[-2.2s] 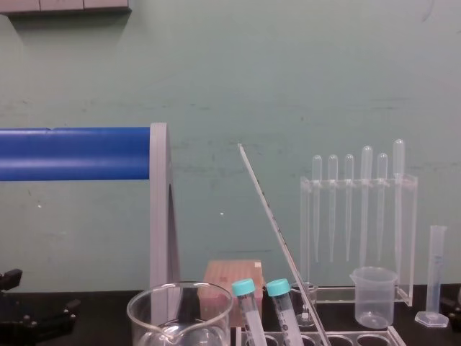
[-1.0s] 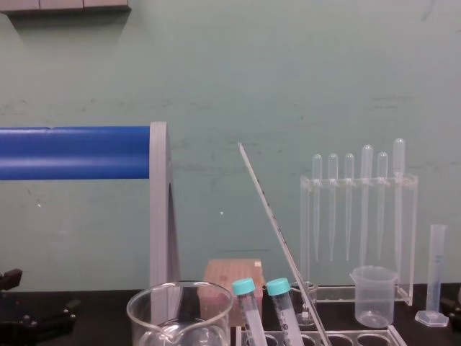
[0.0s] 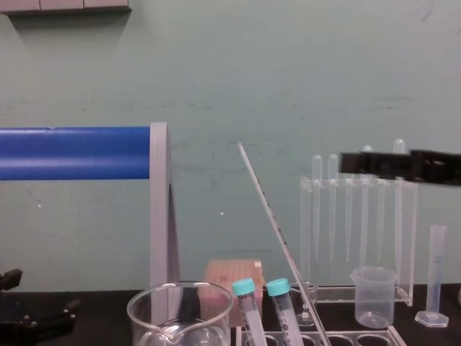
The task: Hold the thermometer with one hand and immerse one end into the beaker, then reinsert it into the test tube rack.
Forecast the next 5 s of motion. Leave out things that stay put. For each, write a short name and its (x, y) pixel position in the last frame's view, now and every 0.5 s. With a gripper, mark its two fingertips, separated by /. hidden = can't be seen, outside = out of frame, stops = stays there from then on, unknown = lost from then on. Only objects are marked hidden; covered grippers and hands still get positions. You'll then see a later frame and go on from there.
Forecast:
glass thermometer: (301, 285) (301, 285) (301, 285) (301, 285) (301, 285) (301, 285) (300, 285) (294, 250) (288, 132) (249, 19) (177, 70)
right gripper: (341, 163)/(363, 161) (264, 200)/(295, 196) (229, 211)/(267, 202) (234, 210)/(264, 202) (238, 208)/(262, 203) (243, 207)/(258, 203) (250, 206)/(254, 204) (252, 167)/(256, 166) outside outside outside

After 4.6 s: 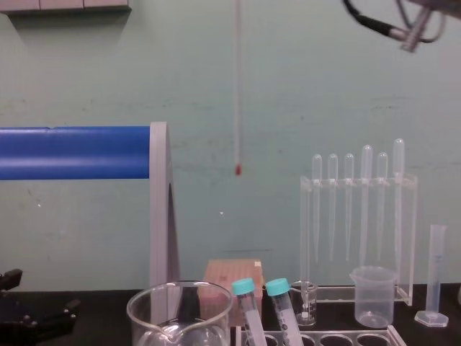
glass thermometer: (238, 2) (162, 86) (158, 143) (158, 197) (165, 231) (168, 237) stops
right gripper: outside outside outside (132, 116)/(138, 117) (136, 149)/(142, 148) (139, 155)/(145, 154) (141, 156)/(147, 156) (141, 157)/(147, 157) stops

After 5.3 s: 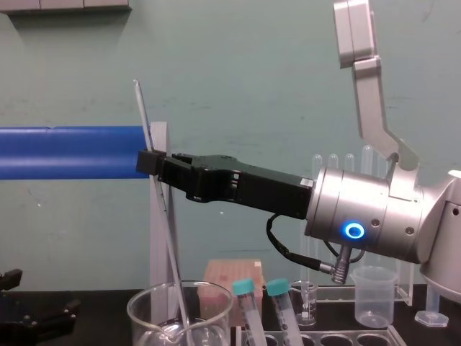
glass thermometer: (169, 241) (171, 243) (171, 244) (170, 246) (170, 248) (170, 250) (173, 214) (209, 64) (324, 63) (337, 164) (325, 202)
right gripper: (139, 161)/(145, 161) (141, 163)/(147, 163) (140, 164)/(146, 164) (140, 166)/(145, 165) (139, 168)/(145, 168) (139, 170)/(144, 169) (140, 169)/(145, 168) outside outside (314, 64)/(318, 66) (297, 116)/(302, 117)

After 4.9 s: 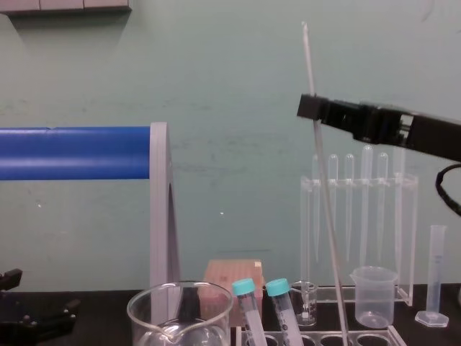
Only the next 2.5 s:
glass thermometer: (326, 191) (318, 247) (310, 261) (301, 274) (294, 285) (294, 285)
right gripper: (300, 105)/(305, 106) (284, 161)/(289, 161) (275, 172)/(284, 168) (266, 182)/(280, 176) (269, 189)/(287, 182) (323, 185)/(337, 182)

